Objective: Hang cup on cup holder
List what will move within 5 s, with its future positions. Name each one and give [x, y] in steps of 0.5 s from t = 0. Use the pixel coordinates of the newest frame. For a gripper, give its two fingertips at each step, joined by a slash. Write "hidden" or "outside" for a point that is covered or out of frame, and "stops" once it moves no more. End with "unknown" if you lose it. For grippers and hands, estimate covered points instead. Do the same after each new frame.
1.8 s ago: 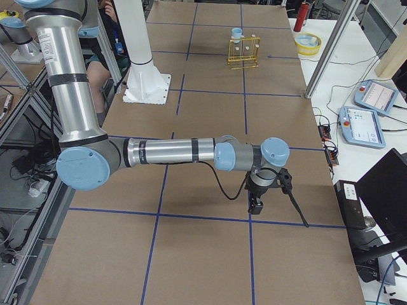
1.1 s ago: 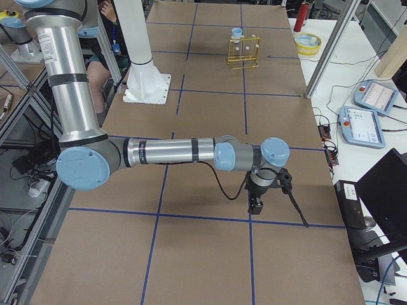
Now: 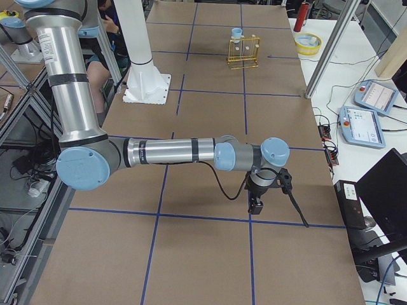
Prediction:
robot's left gripper: outside/[235, 0] outside outside outside outside/[245, 5] [246, 4]/[245, 10] [240, 8]/[239, 14] [237, 9]/[236, 14] [235, 11]/[235, 17] [233, 19]/[232, 24] [231, 22]/[232, 28]

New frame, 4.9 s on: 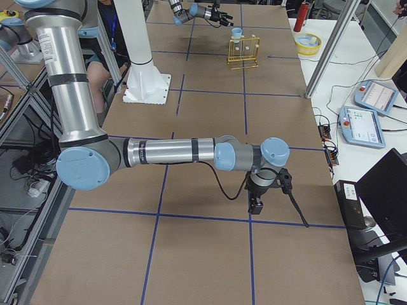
robot's left gripper: [231, 21]/[232, 27] [230, 26]/[230, 33] [229, 30]/[230, 36] [229, 33]/[229, 39] [231, 33]/[231, 39] [234, 33]/[234, 40] [237, 34]/[237, 41] stops

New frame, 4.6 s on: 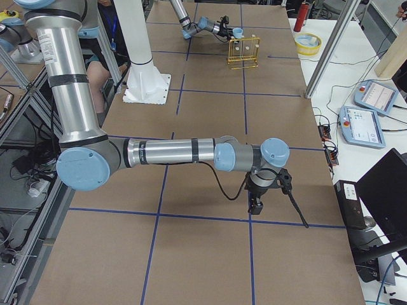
light blue cup: [237, 35] [236, 33] [235, 31] [234, 29] [234, 18] [234, 10] [235, 4] [234, 3] stops
robot's left gripper: [237, 38]/[238, 44] [238, 36]/[239, 42] [239, 37]/[239, 41] [235, 32]/[235, 36] [235, 21]/[233, 27] [237, 12]/[234, 20] [240, 2]/[237, 12] outside/[240, 1] outside outside [234, 1]/[234, 5]

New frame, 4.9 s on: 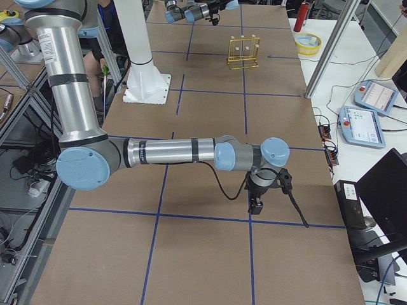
light blue cup: [231, 3] [231, 8] [231, 13] [231, 18] [231, 21] [232, 24] [233, 27] [234, 31] [234, 32] [234, 33] [233, 36]
robot's left gripper: [234, 0]/[233, 4] [234, 8]/[233, 11] [235, 17]/[233, 19] [234, 17]/[232, 20] [234, 19]/[232, 22] [235, 24]/[233, 26] [237, 29]/[234, 31] [238, 33]/[235, 34] stops

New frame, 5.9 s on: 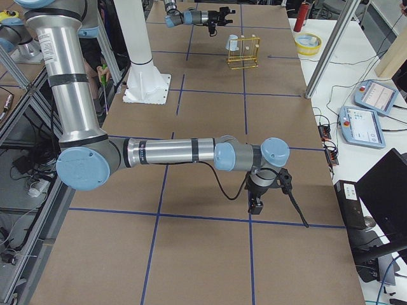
robot's left gripper: [234, 15]/[232, 24] [232, 11]/[230, 25] [231, 14]/[229, 27] [235, 16]/[231, 25] [238, 18]/[233, 26] [237, 21]/[232, 27] [235, 14]/[233, 20] [236, 4]/[235, 10] outside outside outside

